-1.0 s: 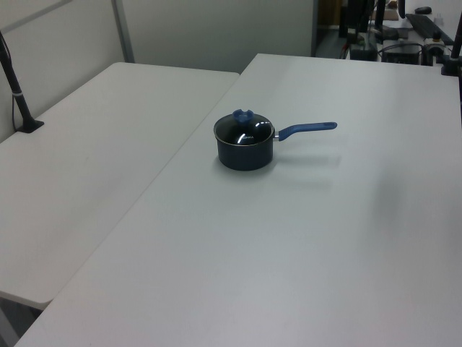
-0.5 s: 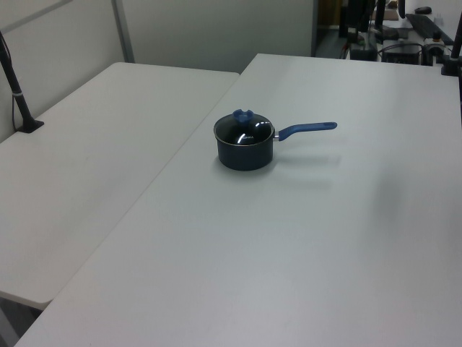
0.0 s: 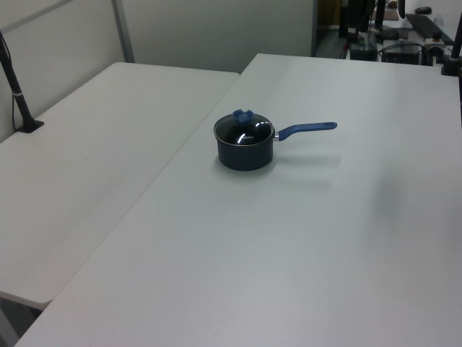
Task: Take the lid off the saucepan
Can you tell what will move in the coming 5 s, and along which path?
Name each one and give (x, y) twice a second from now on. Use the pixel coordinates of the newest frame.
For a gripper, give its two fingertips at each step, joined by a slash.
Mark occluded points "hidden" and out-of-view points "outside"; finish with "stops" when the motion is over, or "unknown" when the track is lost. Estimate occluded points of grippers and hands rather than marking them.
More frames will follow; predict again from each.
glass lid with blue knob: (244, 129) (244, 129) (244, 129) (244, 129) (244, 129) (244, 129) (243, 129) (243, 129) (246, 121) (263, 100) (317, 83)
gripper: (363, 32)/(352, 43) (362, 33)/(352, 43) (359, 35)/(349, 46) (330, 39)/(322, 55) (291, 68)/(269, 80) (274, 104)/(245, 102) (257, 114)/(231, 106) (250, 120)/(230, 116) (248, 116)/(231, 113) (258, 93)/(240, 91) (311, 74)/(297, 81)

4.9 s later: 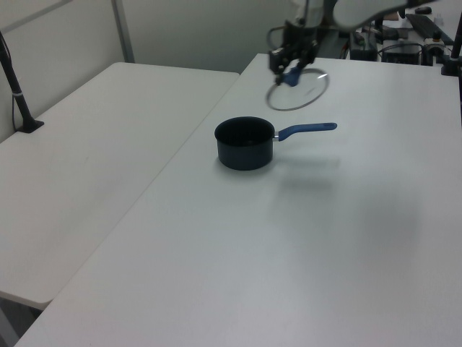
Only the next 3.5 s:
glass lid with blue knob: (297, 88) (361, 73) (396, 83) (383, 124) (371, 139) (369, 147) stops
gripper: (292, 80)/(275, 84) (354, 63)/(350, 71) (390, 78)/(391, 84) (376, 119)/(374, 126) (365, 131)/(362, 138) (369, 132)/(365, 141) (370, 83)/(359, 88) (391, 34)/(378, 44)

